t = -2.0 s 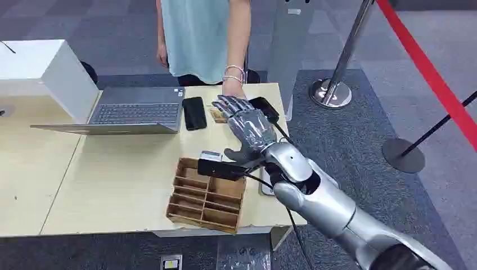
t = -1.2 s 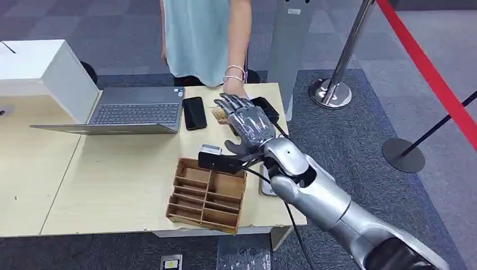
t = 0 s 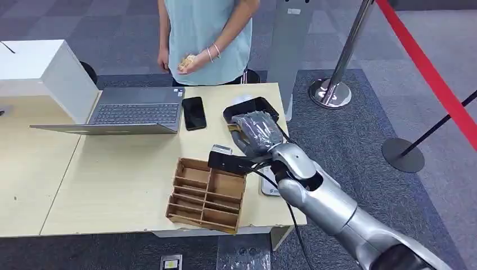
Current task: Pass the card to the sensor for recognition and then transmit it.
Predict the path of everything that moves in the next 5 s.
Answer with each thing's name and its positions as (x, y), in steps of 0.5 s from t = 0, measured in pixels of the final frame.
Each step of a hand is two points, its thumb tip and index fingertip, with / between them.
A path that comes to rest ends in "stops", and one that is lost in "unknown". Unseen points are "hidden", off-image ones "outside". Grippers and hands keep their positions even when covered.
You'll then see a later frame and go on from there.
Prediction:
yellow card: (238, 128) (248, 131) (265, 142) (260, 147) (251, 155) (266, 160) (278, 160) (282, 164) (277, 150) (263, 114) (233, 89)
small yellow and white packet: (188, 61) (172, 60) (171, 59) (165, 63) (165, 64) (177, 64) (180, 61) (180, 65) (174, 69) (179, 71) (182, 69)
five-fingered robot hand: (233, 132)/(232, 123) (244, 136)/(244, 126) (262, 146)/(262, 135) (256, 151)/(256, 141) (247, 159)/(248, 149) (262, 164)/(264, 154) (273, 164)/(276, 155) (278, 169)/(280, 160) (272, 154)/(274, 145) (258, 117)/(260, 107) (228, 93)/(228, 83)
human hand on the left: (167, 66)/(165, 72) (177, 52)/(162, 71) (176, 51)/(162, 68) (171, 53)/(153, 67) (171, 54)/(154, 69) (183, 54)/(170, 73) (186, 52)/(173, 71) (184, 54)/(171, 72) (179, 55)/(164, 73) (183, 58)/(170, 76) (185, 58)/(173, 75)
human hand on the right: (184, 61)/(179, 69) (170, 61)/(165, 69) (169, 60)/(166, 69) (172, 67)/(166, 76) (175, 70)/(172, 79) (175, 67)/(171, 75) (179, 65)/(173, 73) (175, 64)/(175, 72) (169, 65)/(169, 74) (177, 69)/(176, 78) (181, 67)/(179, 76)

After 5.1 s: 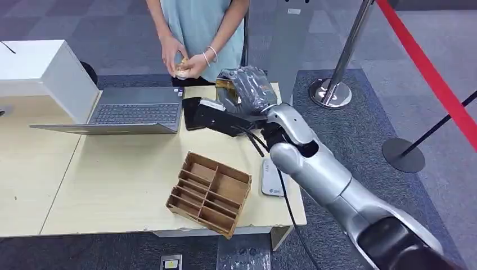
yellow card: (226, 85) (211, 87) (199, 91) (190, 130) hidden hidden (212, 180) hidden hidden hidden hidden
wooden compartment organizer: (209, 194) (209, 194) (209, 194) (209, 194) (209, 194) (205, 190) (198, 184) stops
five-fingered robot hand: (221, 89)/(221, 79) (207, 92)/(205, 81) (206, 106)/(198, 73) (201, 126)/(187, 77) (195, 141)/(180, 99) (195, 151)/(178, 115) (196, 160)/(176, 126) (201, 169)/(191, 154) (206, 181)/(198, 167) (209, 192)/(201, 174) (210, 204)/(199, 187)
human hand on the left: (186, 57)/(174, 75) (168, 57)/(159, 67) (163, 59)/(158, 67) (170, 62)/(167, 69) (176, 64)/(173, 71) (175, 68)/(173, 75) (172, 72)/(171, 79) (167, 65)/(166, 72) (154, 43)/(151, 49) (134, 9)/(128, 12) outside
human hand on the right: (181, 66)/(179, 75) (205, 94)/(206, 108) (201, 92)/(202, 103) (191, 116)/(192, 128) (199, 169)/(204, 180) (211, 184)/(219, 193) (216, 170)/(223, 178) (205, 187)/(213, 192) (202, 147)/(207, 153) (195, 72)/(197, 81) (195, 75)/(195, 84)

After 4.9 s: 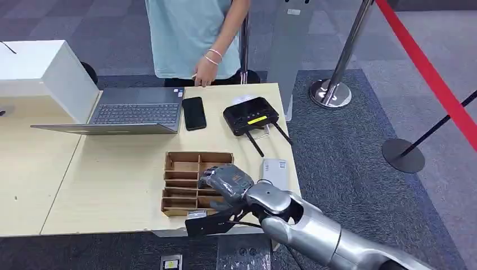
yellow card: hidden hidden (211, 198) (209, 197) (200, 155) (190, 113) (197, 69) (208, 58) stops
wooden compartment organizer: (198, 184) (198, 184) (196, 201) (196, 201) (196, 197) (197, 192) stops
black smartphone: (195, 113) (195, 113) (195, 113) (192, 115) (193, 91) (194, 67) (177, 49) (167, 35) (188, 42) (215, 41) (219, 36)
five-fingered robot hand: (210, 204)/(199, 186) (211, 207)/(201, 191) (209, 201)/(206, 194) (209, 201)/(205, 193) (200, 159)/(196, 150) (191, 117)/(187, 106) (199, 74)/(195, 64) (208, 63)/(205, 54) (210, 63)/(206, 55) stops
human hand on the left: outside outside outside (138, 7)/(132, 14) (155, 18)/(150, 33) (172, 28)/(168, 53) (180, 28)/(171, 40) (178, 18)/(164, 30) (180, 23)/(175, 47) (207, 59)/(210, 68) (206, 58)/(210, 67)
human hand on the right: (195, 76)/(196, 85) (192, 70)/(193, 80) (194, 92)/(200, 104) (182, 118)/(204, 129) (188, 94)/(204, 104) (194, 70)/(203, 80) (178, 40)/(187, 62) (180, 25)/(174, 51) (197, 32)/(196, 54) (222, 34)/(220, 51) (227, 32)/(223, 49)

